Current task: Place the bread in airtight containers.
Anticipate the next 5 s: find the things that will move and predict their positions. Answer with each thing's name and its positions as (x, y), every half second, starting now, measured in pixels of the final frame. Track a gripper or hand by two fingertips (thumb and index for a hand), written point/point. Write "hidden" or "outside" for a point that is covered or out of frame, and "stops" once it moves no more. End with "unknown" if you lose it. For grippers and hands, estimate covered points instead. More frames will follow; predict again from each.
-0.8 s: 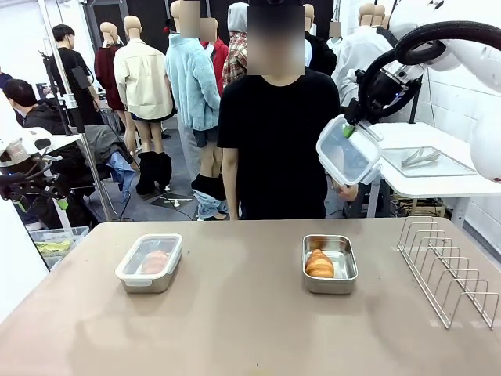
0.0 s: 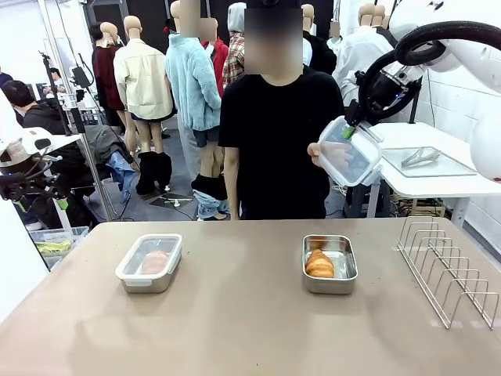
clear plastic lid with white rim: (349, 151) (349, 151) (343, 150) (328, 148) (322, 143) (311, 146) (308, 149) (305, 159) (305, 176) (314, 210) (326, 248)
hand on the left: outside outside outside outside outside outside outside (255, 208)/(250, 216) (281, 178)/(279, 188) (295, 203)/(289, 213) (305, 243)/(294, 252)
hand on the right: (311, 150)/(345, 146) (310, 149)/(346, 144) (313, 148)/(346, 143) (321, 152)/(342, 148) (312, 148)/(335, 144) (305, 151)/(325, 146) (304, 153)/(323, 149) (311, 156)/(320, 158) (336, 157)/(321, 169) (345, 195)/(338, 207) (350, 241)/(360, 251)
robot's right gripper: (345, 139)/(344, 138) (345, 139)/(344, 138) (362, 136)/(355, 133) (429, 145)/(436, 150) (453, 165)/(463, 180) (462, 177)/(469, 192) stops

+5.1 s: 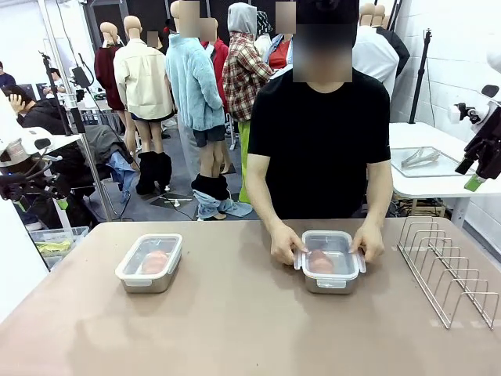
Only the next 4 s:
hand on the left: (307, 251)/(295, 259) (310, 257)/(302, 270) (315, 258)/(306, 274) (319, 258)/(316, 272) (307, 241)/(303, 252) (289, 219)/(285, 228) (272, 198)/(267, 204) outside outside
hand on the right: (352, 251)/(364, 260) (349, 258)/(363, 272) (349, 259)/(361, 276) (344, 255)/(361, 273) (338, 236)/(351, 252) (332, 214)/(340, 225) (326, 192)/(328, 199) (324, 220)/(330, 225) (322, 222)/(327, 227)

